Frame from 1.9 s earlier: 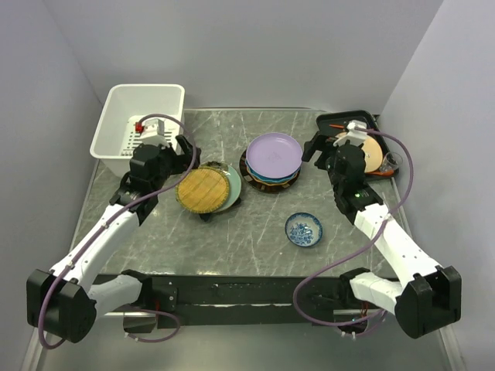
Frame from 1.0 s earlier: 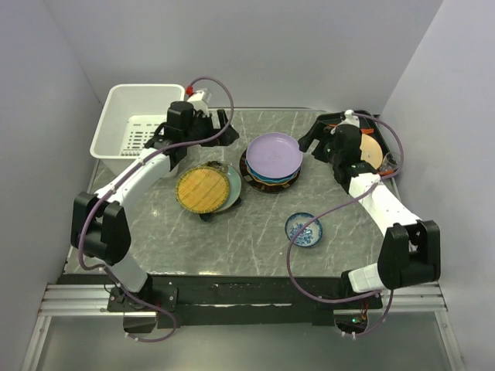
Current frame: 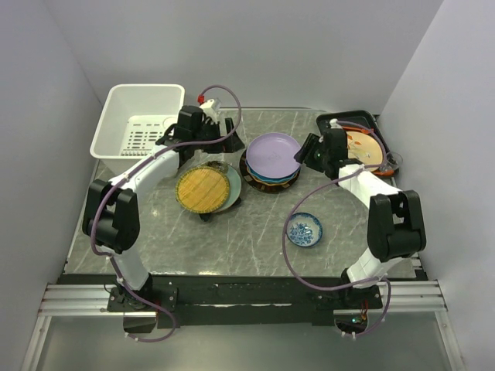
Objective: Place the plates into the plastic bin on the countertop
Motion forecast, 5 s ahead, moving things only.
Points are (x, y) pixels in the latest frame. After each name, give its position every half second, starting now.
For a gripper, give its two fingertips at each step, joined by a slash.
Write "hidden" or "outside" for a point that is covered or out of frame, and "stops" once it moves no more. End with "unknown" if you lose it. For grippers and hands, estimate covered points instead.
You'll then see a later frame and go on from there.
purple plate: (274, 155) (273, 155) (273, 156) (271, 153) (269, 149) (268, 147) (267, 146) (267, 146) (267, 147) (261, 133) (243, 119)
robot's left gripper: (224, 146)/(244, 146) (225, 147)/(245, 147) (225, 150)/(245, 150) (230, 151)/(247, 150) (234, 153)/(250, 152) (241, 150)/(249, 149) (241, 149)/(241, 149) (241, 152)/(242, 152) (242, 150)/(243, 150) (239, 138)/(239, 138) (215, 121)/(216, 121)
robot's right gripper: (296, 157)/(308, 162) (300, 162)/(303, 164) (300, 162)/(300, 162) (299, 158)/(299, 158) (297, 153)/(297, 153) (295, 152)/(295, 152) (294, 148)/(294, 148) (284, 145)/(298, 150) (283, 141)/(298, 145) (279, 142)/(293, 143) (276, 144)/(290, 143)

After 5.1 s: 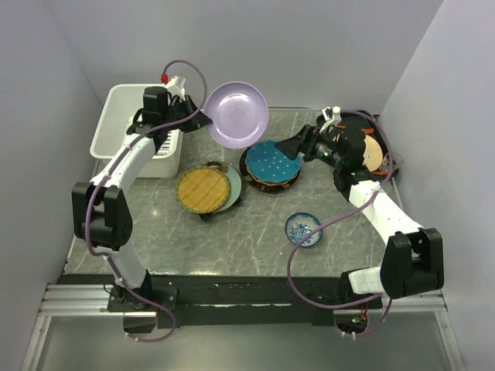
purple plate: (236, 115) (214, 101) (191, 89) (165, 86) (147, 91) (144, 104) (149, 120) (151, 130) (151, 135) stops
robot's left gripper: (210, 121)/(211, 121) (191, 111)/(191, 111) (169, 105)/(170, 104) (145, 103)/(145, 103) (130, 111)/(130, 110) (126, 123)/(127, 123) (133, 137)/(134, 136) (136, 144)/(137, 144) (132, 148)/(143, 139) (124, 140)/(139, 125) (118, 121)/(137, 104)
robot's right gripper: (275, 144)/(290, 143) (274, 145)/(289, 144) (274, 146)/(289, 146) (274, 147)/(289, 147) (274, 148)/(289, 149) (274, 149)/(289, 150) (274, 150)/(289, 151) stops

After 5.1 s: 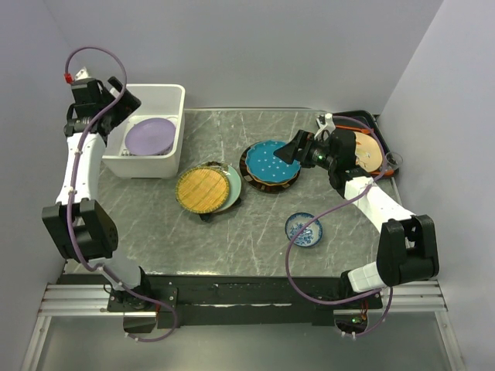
blue polka-dot plate: (273, 162) (273, 162) (273, 162) (273, 162) (273, 162) (271, 168) (269, 172) (270, 172) (273, 171) (277, 170) (277, 169)
robot's left gripper: (120, 118)/(139, 101) (146, 109)/(165, 96) (183, 113)/(203, 105) (197, 116)/(218, 109) (201, 115)/(222, 109) (203, 117)/(223, 111) (207, 122)/(227, 117) (218, 135)/(236, 131) (228, 148)/(244, 145) (235, 154)/(250, 151) (239, 158)/(253, 154)
robot's right gripper: (275, 152)/(290, 155) (278, 156)/(296, 160) (287, 155)/(304, 161) (292, 164)/(305, 169) (292, 170)/(301, 174) (296, 170)/(296, 170) (296, 170)/(296, 170) (297, 171)/(297, 171) (300, 171)/(300, 171) (306, 165)/(306, 165) (307, 163)/(307, 163)

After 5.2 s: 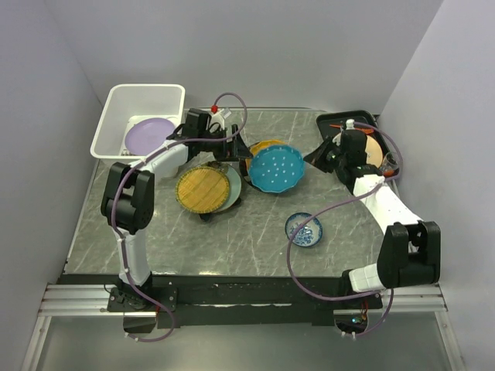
robot's right gripper: (306, 158)/(306, 158) (302, 151)/(308, 155) (299, 166)/(309, 172) (295, 175)/(304, 181) (295, 178)/(297, 181) (298, 178)/(300, 181) (300, 176)/(302, 178) (300, 171)/(301, 173) (297, 167)/(299, 169) (291, 168)/(293, 170) (289, 161)/(295, 168)

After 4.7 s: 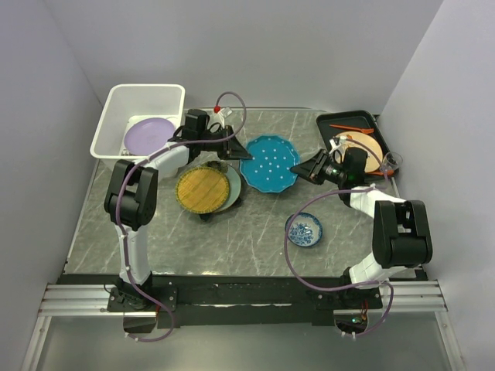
blue polka-dot plate: (270, 164) (268, 166) (263, 162) (254, 150) (233, 134) (209, 117) (180, 107) (157, 112) (138, 116) (140, 123) (148, 127)
robot's left gripper: (250, 157)/(251, 156) (247, 161)/(249, 160) (245, 161)/(246, 160) (234, 147)/(235, 147) (215, 129)/(217, 128) (187, 118)/(189, 116) (157, 112)/(159, 111) (134, 124)/(136, 122) (119, 126)/(120, 124) (120, 132)/(121, 130) (130, 134)/(132, 132)

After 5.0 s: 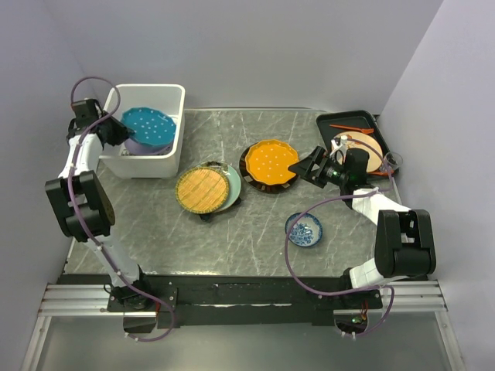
blue polka-dot plate: (148, 127) (151, 135) (152, 139) stops
robot's left gripper: (130, 134)/(132, 131) (135, 140)/(137, 138) (127, 145)/(139, 132) (119, 138)/(136, 121) (112, 110)/(132, 93) (145, 111)/(166, 99) (176, 112)/(197, 104) (193, 114)/(213, 108) (198, 120)/(218, 115) (205, 124)/(225, 120) (218, 134)/(237, 131)
robot's right gripper: (290, 167)/(301, 175) (290, 167)/(301, 175) (289, 168)/(301, 176) (290, 170)/(301, 178) (293, 170)/(305, 179) (296, 170)/(305, 176) (294, 169)/(301, 174) (295, 170)/(301, 175) (292, 169)/(298, 173) (289, 169)/(291, 170) (289, 171)/(289, 171)

